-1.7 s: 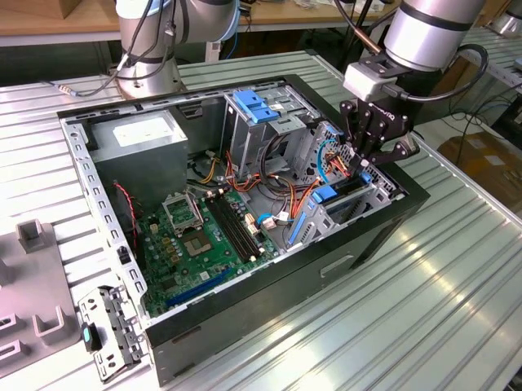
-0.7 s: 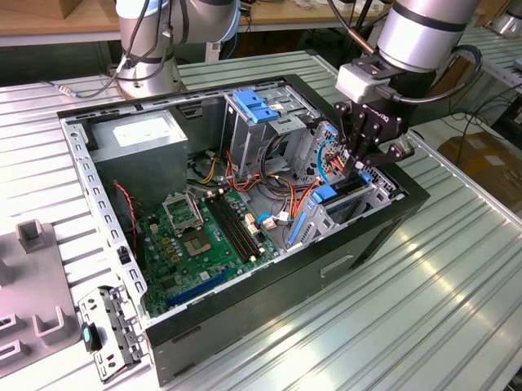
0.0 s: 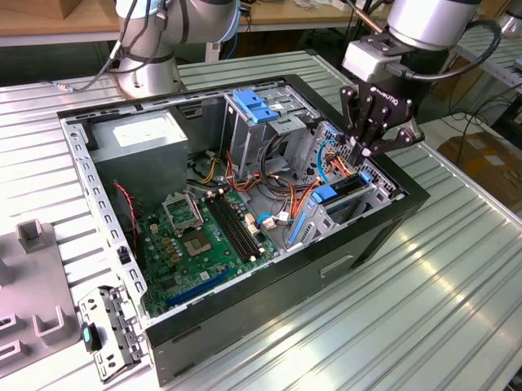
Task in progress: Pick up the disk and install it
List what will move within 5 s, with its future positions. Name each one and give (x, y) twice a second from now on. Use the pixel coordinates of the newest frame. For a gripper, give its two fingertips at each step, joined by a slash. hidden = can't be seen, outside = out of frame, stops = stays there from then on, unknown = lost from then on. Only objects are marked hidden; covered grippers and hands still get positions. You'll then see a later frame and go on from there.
gripper: (355, 162)/(355, 162) (347, 146)/(347, 146) (337, 131)/(338, 131) (338, 129)/(339, 129) (340, 132)/(341, 132) (338, 133)/(345, 137) (341, 135)/(347, 138) (341, 136)/(348, 139) (337, 138)/(344, 142) (337, 140)/(343, 144) (337, 145)/(341, 147)

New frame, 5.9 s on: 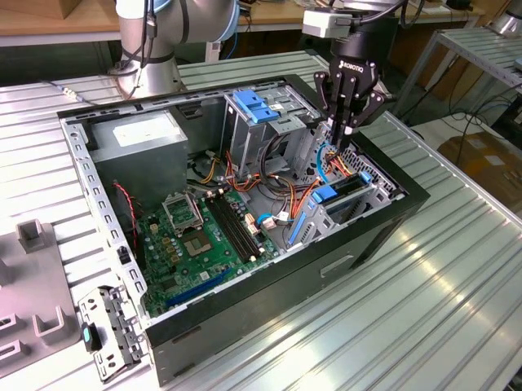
gripper: (336, 145)/(341, 147) (337, 145)/(340, 147) (337, 146)/(340, 147) (336, 147)/(339, 149) (335, 148)/(338, 150) (335, 148)/(338, 150) (335, 149)/(338, 151) (334, 152)/(337, 154) (336, 155)/(339, 157) (336, 157)/(339, 159) (340, 164)/(343, 166)

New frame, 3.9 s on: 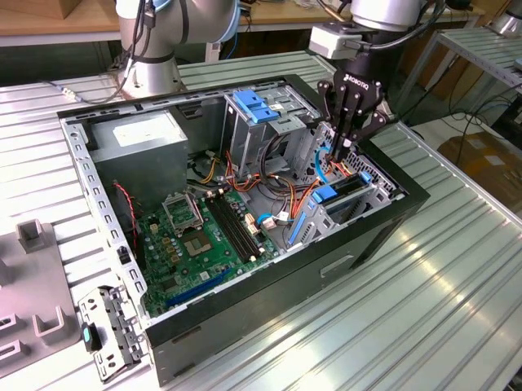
gripper: (336, 155)/(339, 157) (337, 156)/(339, 158) (340, 162)/(342, 165) (342, 168)/(344, 170) (342, 170)/(345, 173) (342, 172)/(344, 175) (342, 174)/(345, 177) (342, 175)/(345, 178) (341, 177)/(344, 179) stops

